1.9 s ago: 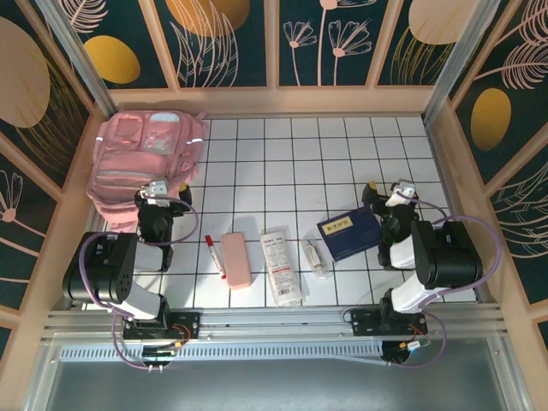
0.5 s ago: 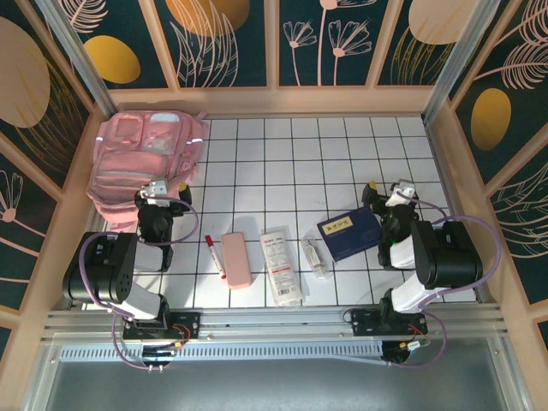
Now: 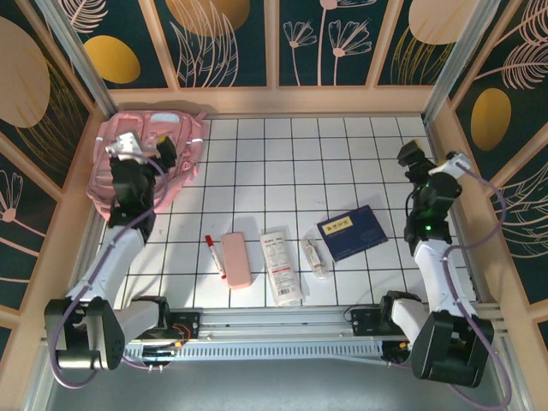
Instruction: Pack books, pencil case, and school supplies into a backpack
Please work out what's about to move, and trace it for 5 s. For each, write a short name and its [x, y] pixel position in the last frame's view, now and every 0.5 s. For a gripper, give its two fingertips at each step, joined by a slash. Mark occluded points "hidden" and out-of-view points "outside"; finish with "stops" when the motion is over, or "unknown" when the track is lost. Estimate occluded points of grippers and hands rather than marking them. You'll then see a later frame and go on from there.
pink backpack: [147, 166] [147, 166] [147, 164] [183, 171] [229, 177] [229, 177] [229, 177] [231, 175] [246, 163] [257, 158] [260, 159]
red-capped white marker: [216, 257] [216, 257] [216, 257] [217, 261] [220, 277] stops
robot's left gripper: [131, 148]/[163, 138] [157, 169]/[186, 166] [169, 176]/[179, 176] [245, 167]/[245, 167] [273, 171]/[282, 178] [207, 148]/[231, 148] [187, 208]/[214, 197] [190, 214]/[208, 202] [212, 185]/[212, 185] [221, 179]/[221, 179] [225, 178]/[225, 178]
robot's right gripper: [414, 143]/[439, 160] [335, 164]/[363, 171] [318, 178]/[345, 182] [329, 169]/[357, 177] [332, 176]/[358, 181] [300, 183]/[318, 168] [291, 181]/[299, 163] [287, 166]/[287, 166] [311, 164]/[313, 158] [312, 173]/[319, 157] [315, 171]/[321, 158]

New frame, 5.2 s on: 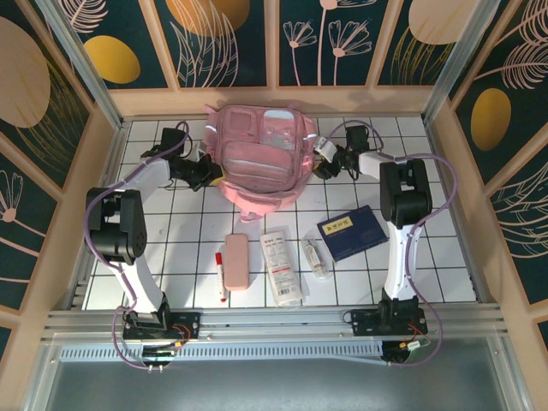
pink backpack: [261, 159] [262, 159] [266, 160] [271, 163] [271, 164] [272, 161] [271, 160] [273, 159] [277, 155] [279, 154] [280, 152]
robot's left gripper: [225, 176]/[225, 176] [227, 170]/[227, 170] [222, 175]/[222, 175] [234, 181]/[234, 181] [233, 184]/[243, 176] [224, 169]/[239, 164] [273, 160]/[283, 172] [270, 170]/[271, 187] [272, 175]/[272, 175] [278, 156]/[278, 156] [280, 156]/[281, 156]
robot's right gripper: [314, 168]/[319, 155] [313, 158]/[313, 158] [319, 170]/[319, 170] [318, 171]/[318, 171] [320, 166]/[321, 166] [321, 167]/[321, 167] [318, 166]/[318, 166] [319, 166]/[319, 166] [322, 171]/[322, 171] [317, 177]/[317, 177] [288, 190]/[288, 190]

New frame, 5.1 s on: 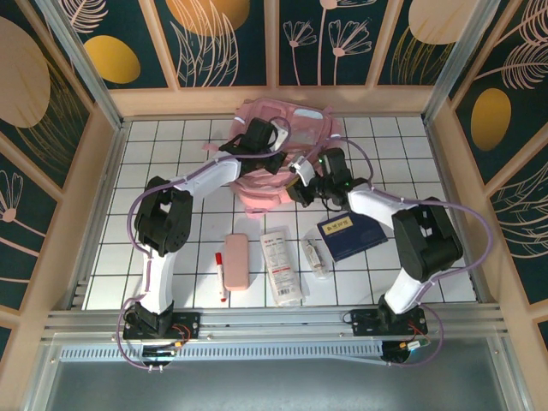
robot's left gripper: [281, 155]/[281, 155] [287, 161]/[287, 161] [289, 160]/[289, 160] [291, 157]/[291, 157] [292, 153]/[292, 154] [273, 165]/[283, 166] [284, 194]/[291, 195] [277, 187]/[288, 189] [277, 185]/[288, 188] [290, 187]/[290, 187] [287, 185]/[295, 188]
robot's right gripper: [285, 189]/[287, 187] [300, 189]/[309, 190] [304, 182]/[310, 191] [305, 176]/[312, 185] [307, 173]/[311, 179] [298, 171]/[298, 171] [295, 169]/[295, 169] [293, 168]/[293, 169] [292, 167]/[293, 167] [292, 168]/[292, 169] [292, 172]/[293, 172]

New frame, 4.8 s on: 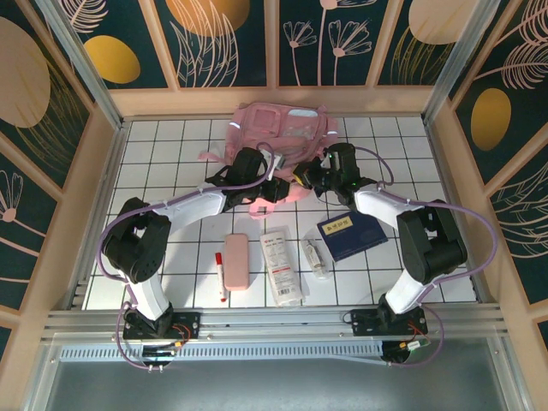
pink backpack: [280, 153] [280, 154] [280, 155] [280, 156] [283, 157] [290, 162] [285, 163] stops
robot's left gripper: [286, 186]/[290, 187] [288, 186]/[296, 188] [284, 191]/[293, 193] [286, 191]/[286, 191] [276, 192]/[276, 192] [249, 189]/[249, 189] [257, 198]/[267, 203] [258, 201]/[268, 206] [242, 189]/[252, 198] [254, 195]/[260, 205] [258, 189]/[261, 197]
robot's right gripper: [292, 171]/[293, 171] [293, 172]/[293, 173] [290, 174]/[291, 175] [290, 176]/[290, 176] [304, 173]/[305, 173] [317, 171]/[320, 172] [300, 181]/[307, 189] [297, 189]/[298, 191] [301, 174]/[301, 174] [299, 167]/[299, 167] [297, 167]/[297, 168]

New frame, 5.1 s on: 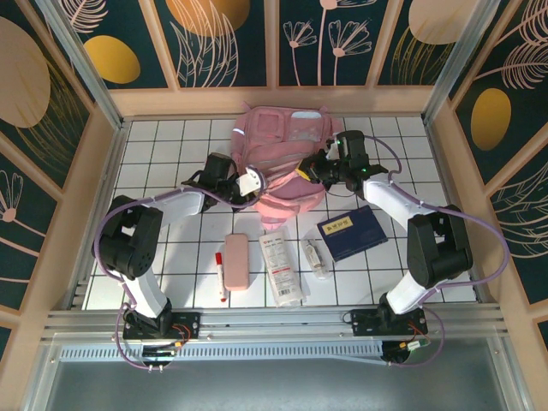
pink backpack: [283, 162] [286, 161] [292, 161] [286, 172] [287, 172] [288, 173] [289, 173] [289, 174] [289, 175] [289, 174] [286, 169]
robot's left gripper: [259, 192]/[260, 195] [257, 196]/[257, 196] [241, 192]/[242, 192] [259, 200]/[259, 200] [261, 197]/[261, 197] [246, 198]/[246, 198] [221, 166]/[221, 166] [215, 164]/[232, 176] [265, 160]/[270, 188] [276, 160]/[278, 174] [273, 156]/[274, 158]
robot's right gripper: [297, 167]/[297, 168] [310, 169]/[310, 169] [327, 171]/[327, 171] [308, 181]/[317, 192] [316, 195]/[324, 205] [324, 174]/[325, 174] [323, 162]/[323, 162] [314, 150]/[314, 150] [309, 143]/[309, 143] [304, 141]/[304, 141] [305, 148]/[314, 156]

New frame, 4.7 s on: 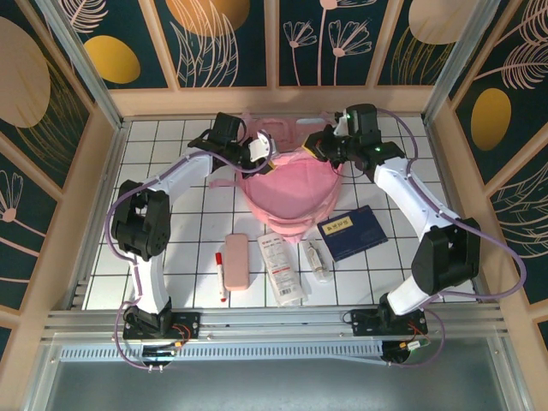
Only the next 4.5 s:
pink backpack: [289, 174] [284, 165] [280, 161] [279, 159] stops
dark blue book: [352, 233] [352, 233] [352, 233] [352, 233] [352, 233] [352, 233] [353, 233] [351, 226] [339, 206] [328, 186]
robot's left gripper: [276, 163]/[276, 164] [267, 150]/[268, 152] [254, 143]/[270, 163] [315, 192]/[331, 213] [352, 205]/[361, 216] [341, 211]/[354, 221] [345, 216]/[351, 219] [347, 220]/[349, 221] [347, 215]/[351, 217] [305, 144]/[330, 151]
robot's right gripper: [303, 143]/[304, 144] [318, 161]/[334, 175] [376, 207]/[388, 228] [380, 220]/[391, 243] [376, 231]/[382, 248] [373, 227]/[383, 247] [373, 229]/[380, 246] [365, 221]/[369, 228] [367, 217]/[368, 218] [345, 172]/[346, 173]

